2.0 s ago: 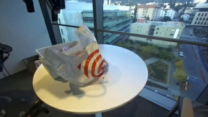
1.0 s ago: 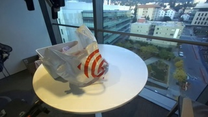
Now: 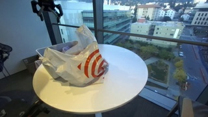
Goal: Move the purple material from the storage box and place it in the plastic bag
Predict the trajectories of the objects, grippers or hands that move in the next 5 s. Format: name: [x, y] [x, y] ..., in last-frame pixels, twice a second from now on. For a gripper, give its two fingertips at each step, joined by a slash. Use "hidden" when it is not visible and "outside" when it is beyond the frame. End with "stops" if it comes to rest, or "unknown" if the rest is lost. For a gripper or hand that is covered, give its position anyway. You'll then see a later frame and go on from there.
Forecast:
purple patterned cloth: [66, 53] [66, 53] [66, 53] [66, 53] [66, 53] [66, 53] hidden hidden [69, 52] [70, 47] [69, 37]
gripper: [59, 22]/[44, 21] [60, 33]/[47, 34] [66, 40]/[55, 42] [70, 43]/[59, 44] [71, 51]/[61, 53] [73, 48]/[64, 52] [74, 51]/[67, 55] [75, 52]/[70, 55] [74, 53]/[73, 53] [72, 41]/[71, 41] [70, 19]/[69, 20]

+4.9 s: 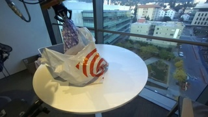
purple patterned cloth: [70, 40] [65, 29] [68, 32] [68, 31] [68, 25] [67, 22] [67, 22] [70, 20] [74, 17] [77, 16] [74, 19]
gripper: [71, 25]/[70, 26] [65, 0]/[63, 1] [67, 9]/[66, 9] [72, 19]/[71, 19] outside outside outside outside outside outside outside

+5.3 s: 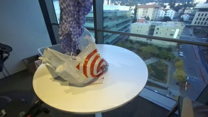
purple patterned cloth: [73, 22] [80, 26] [79, 29] [77, 32] [76, 35] [74, 43] [72, 50] [74, 51] [77, 54] [81, 57] [81, 56]
white plastic bag with red logo: [77, 62] [77, 63] [78, 63] [79, 64] [80, 64] stops
gripper: outside outside outside [82, 3]/[81, 4] [74, 12]/[73, 13] [71, 29]/[70, 30] [71, 40]/[70, 40] [73, 35]/[72, 36] [83, 44]/[82, 44] [92, 50]/[91, 51] [85, 48]/[83, 48]

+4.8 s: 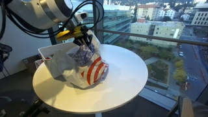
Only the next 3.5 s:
purple patterned cloth: [83, 57] [79, 55] [79, 58] [79, 62] stops
gripper: [90, 50]/[89, 50] [79, 45]/[78, 45] [81, 51]/[80, 52] [83, 61]/[82, 61] [84, 65]/[81, 65] [83, 54]/[74, 55] [76, 35]/[63, 37] unknown

